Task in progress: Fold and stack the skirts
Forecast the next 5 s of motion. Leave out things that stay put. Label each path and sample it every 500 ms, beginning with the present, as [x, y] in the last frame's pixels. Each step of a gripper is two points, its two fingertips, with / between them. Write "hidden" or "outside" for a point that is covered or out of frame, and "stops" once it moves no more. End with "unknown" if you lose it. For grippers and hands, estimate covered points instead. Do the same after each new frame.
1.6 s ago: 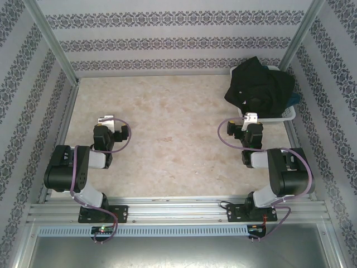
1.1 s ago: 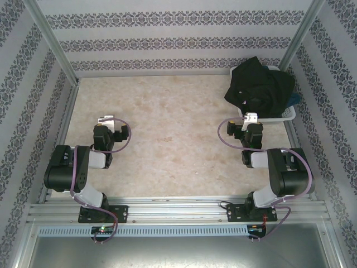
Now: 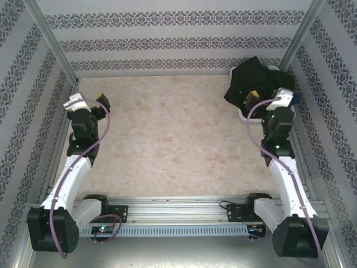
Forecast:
black skirt: [260, 89] [254, 87] [235, 89] [161, 112] [166, 137] [166, 137] [166, 137] [166, 137] [166, 137] [165, 132] [158, 112]
robot's left gripper: [79, 105]/[99, 96] [89, 113]/[106, 101] [91, 106]/[108, 95] [96, 108]/[113, 98] [110, 128]/[128, 120] [109, 139]/[121, 131] [116, 139]/[120, 136] [118, 136]/[118, 136] [118, 137]/[118, 137] [112, 129]/[113, 129] [82, 68]/[82, 67]
robot's right gripper: [255, 93]/[276, 99] [257, 90]/[271, 100] [219, 62]/[220, 62] [192, 97]/[195, 97] [204, 123]/[221, 127] [199, 141]/[218, 143] [185, 152]/[203, 148] [178, 175]/[188, 167] [182, 171]/[189, 166] [185, 155]/[185, 155] [206, 97]/[206, 96]

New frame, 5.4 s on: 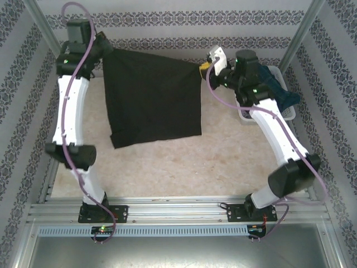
black skirt: [153, 96] [155, 77] [154, 98] [153, 130] [157, 126] [160, 120] [161, 120] [161, 120] [161, 120] [161, 123] [161, 125]
robot's left gripper: [102, 43]/[102, 43] [102, 45]/[102, 44] [101, 141]/[102, 140] [107, 107]/[107, 107] [126, 86]/[126, 86] [138, 82]/[138, 82] [134, 90]/[150, 84] [142, 87]/[158, 81] [139, 106]/[154, 99] [134, 113]/[149, 105] [134, 134]/[149, 125]
robot's right gripper: [201, 68]/[201, 68] [201, 76]/[201, 76] [183, 157]/[183, 157] [185, 150]/[185, 150] [192, 133]/[193, 133] [196, 130]/[196, 130] [199, 125]/[209, 126] [172, 117]/[187, 122] [175, 128]/[189, 137] [179, 125]/[193, 133] [183, 121]/[196, 130]

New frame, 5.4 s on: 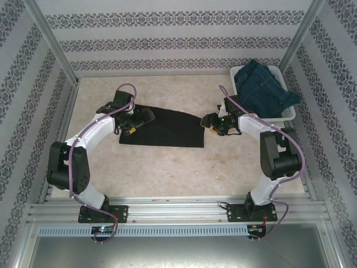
black skirt: [160, 127] [160, 127] [160, 126] [154, 125] [165, 124] [167, 125] [166, 127] [161, 127] stops
robot's left gripper: [135, 129]/[151, 119] [124, 128]/[140, 122] [124, 130]/[140, 124] [113, 132]/[130, 126] [119, 134]/[129, 131] [145, 139]/[150, 137] [145, 140]/[153, 137] [142, 130]/[145, 128] [143, 131]/[145, 130] [118, 120]/[128, 115] [140, 125]/[153, 121]
robot's right gripper: [202, 125]/[210, 130] [199, 132]/[204, 135] [197, 133]/[197, 133] [187, 119]/[187, 120] [193, 118]/[193, 118] [185, 117]/[185, 117] [161, 127]/[161, 127] [158, 127]/[158, 127] [150, 120]/[151, 121] [143, 116]/[155, 120] [164, 115]/[179, 120]

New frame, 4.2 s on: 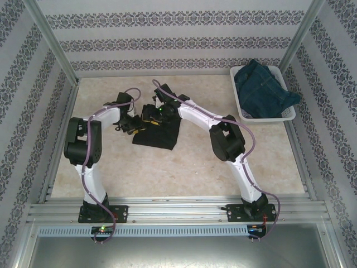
black skirt: [158, 128] [158, 128] [158, 128] [158, 132] [159, 136] [161, 137] [158, 137] [157, 137] [157, 137] [147, 126] [131, 109]
robot's left gripper: [137, 131]/[143, 128] [122, 122]/[138, 115] [143, 131]/[153, 127] [141, 136]/[153, 131] [135, 119]/[152, 112] [147, 143]/[160, 132] [146, 140]/[160, 131] [133, 134]/[149, 127] [131, 140]/[139, 137] [135, 133]/[135, 133] [120, 113]/[121, 113]
robot's right gripper: [145, 120]/[152, 122] [150, 111]/[165, 115] [158, 113]/[172, 118] [160, 116]/[173, 124] [165, 115]/[179, 123] [169, 121]/[172, 121] [163, 122]/[163, 122] [167, 128]/[167, 128] [167, 128]/[167, 128] [167, 128]/[168, 128] [209, 92]/[225, 101]

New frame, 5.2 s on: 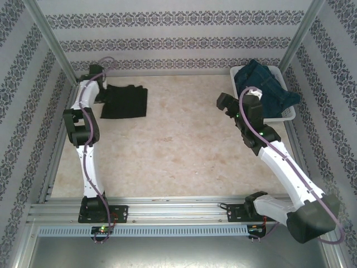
black skirt: [125, 102] [120, 99] [114, 96] [113, 95] [114, 99] [113, 101] stops
blue denim skirt: [264, 92] [264, 92] [264, 92] [264, 92] [264, 92] [264, 92] [264, 92] [263, 92] [258, 84] [193, 90] [191, 108]
robot's left gripper: [105, 102]/[106, 102] [94, 96]/[94, 96] [81, 89]/[99, 88] [111, 82]/[126, 75] [115, 97]/[128, 89] [114, 103]/[128, 95] [113, 85]/[125, 75] [107, 110]/[118, 97] [98, 103]/[111, 91] [104, 97]/[117, 87] [132, 94]/[150, 93]
robot's right gripper: [224, 96]/[242, 105] [233, 103]/[251, 112] [234, 103]/[252, 113] [232, 102]/[250, 113] [235, 105]/[253, 116] [238, 102]/[256, 112] [258, 90]/[276, 100] [253, 95]/[259, 98] [257, 69]/[258, 70] [202, 81]/[210, 81] [200, 99]/[219, 100]

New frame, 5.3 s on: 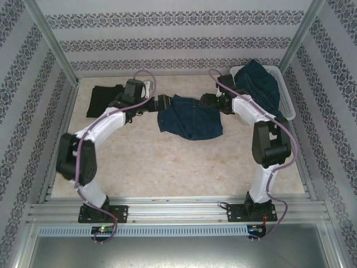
blue denim skirt: [190, 118] [190, 118] [187, 117] [180, 105] [182, 115] [189, 131] stops
robot's left gripper: [151, 104]/[167, 102] [171, 114]/[186, 111] [165, 121]/[179, 117] [146, 91]/[162, 93] [147, 88]/[160, 103] [149, 105]/[165, 111] [142, 112]/[157, 107] [151, 110]/[163, 105] [149, 110]/[162, 105] [154, 110]/[158, 109] [156, 111]/[156, 111]
robot's right gripper: [204, 103]/[221, 107] [208, 105]/[220, 111] [205, 104]/[205, 104] [187, 70]/[187, 70] [202, 92]/[202, 91] [216, 116]/[234, 119] [182, 103]/[197, 103] stops

